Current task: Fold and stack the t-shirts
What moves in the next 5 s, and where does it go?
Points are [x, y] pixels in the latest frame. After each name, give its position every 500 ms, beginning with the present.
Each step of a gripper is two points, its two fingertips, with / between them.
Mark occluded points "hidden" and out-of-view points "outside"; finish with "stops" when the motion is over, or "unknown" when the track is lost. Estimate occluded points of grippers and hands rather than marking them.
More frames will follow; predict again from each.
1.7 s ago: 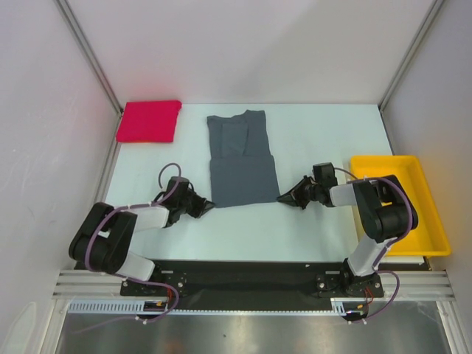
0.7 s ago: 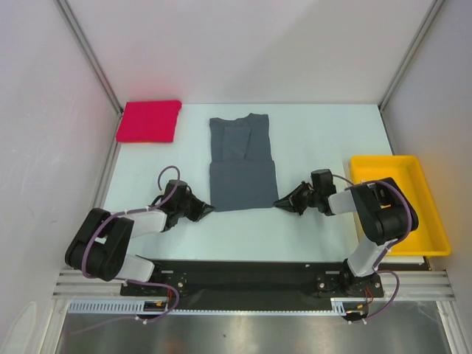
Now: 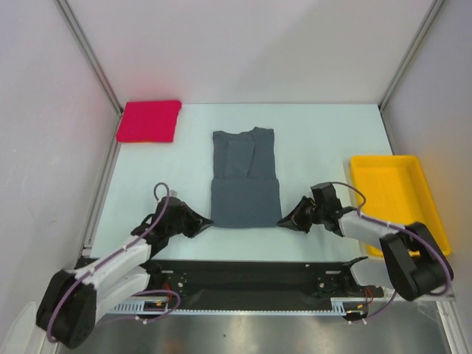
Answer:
grey t-shirt: [245, 179] [246, 181] [247, 178] [248, 172] [249, 169] [249, 166] stops
robot's left gripper: [212, 222]/[212, 222] [205, 235]/[205, 235] [211, 177]/[211, 177] [221, 151]/[221, 151] [219, 143]/[219, 143] [221, 138]/[221, 138] [206, 129]/[214, 124] [222, 146]/[229, 143] [235, 148]/[240, 145] [222, 131]/[227, 128] [191, 147]/[200, 144]
robot's right gripper: [279, 224]/[279, 224] [281, 241]/[281, 241] [275, 182]/[275, 182] [278, 158]/[278, 158] [276, 146]/[276, 146] [274, 141]/[274, 141] [289, 126]/[294, 133] [273, 150]/[276, 153] [267, 144]/[268, 147] [289, 122]/[292, 128] [255, 159]/[272, 153]

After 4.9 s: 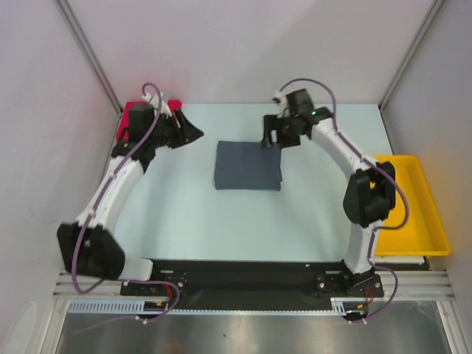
grey t-shirt: [249, 165] [249, 165] [249, 165] [249, 165] [249, 164] [250, 164] [250, 162] [251, 161] [244, 162] [218, 146] [191, 128]
robot's left gripper: [194, 138]/[203, 134] [169, 190]/[178, 183] [162, 196]/[169, 186] [169, 197]/[177, 180] [192, 188]/[198, 170] [212, 173]/[218, 155] [222, 165]/[228, 147] [224, 158]/[229, 143] [225, 147]/[225, 147] [209, 124]/[209, 124] [181, 103]/[181, 103]
robot's right gripper: [263, 148]/[280, 147] [234, 209]/[237, 186] [227, 193]/[226, 179] [228, 183]/[228, 182] [229, 182]/[229, 181] [233, 170]/[233, 169] [235, 166]/[236, 165] [235, 164]/[235, 163] [233, 169]/[238, 159] [264, 180]/[280, 164] [271, 196]/[287, 181]

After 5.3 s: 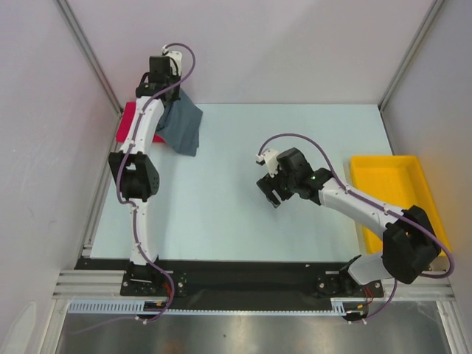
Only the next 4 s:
grey t-shirt: [178, 122] [166, 114] [162, 109] [159, 108] [156, 111] [153, 116] [150, 117] [146, 118] [146, 118]
robot's left gripper: [173, 93]/[173, 93] [162, 83]/[162, 83] [157, 78]/[157, 78] [153, 78]/[153, 78] [149, 81]/[149, 81] [147, 93]/[147, 93] [121, 93]/[141, 93] [138, 117]/[159, 111] [209, 187]/[226, 182]
robot's right gripper: [269, 198]/[284, 184] [261, 194]/[275, 180] [258, 193]/[273, 179] [258, 195]/[272, 180] [254, 194]/[267, 179] [247, 196]/[260, 182] [243, 197]/[257, 184] [258, 198]/[275, 190] [286, 202]/[301, 208]

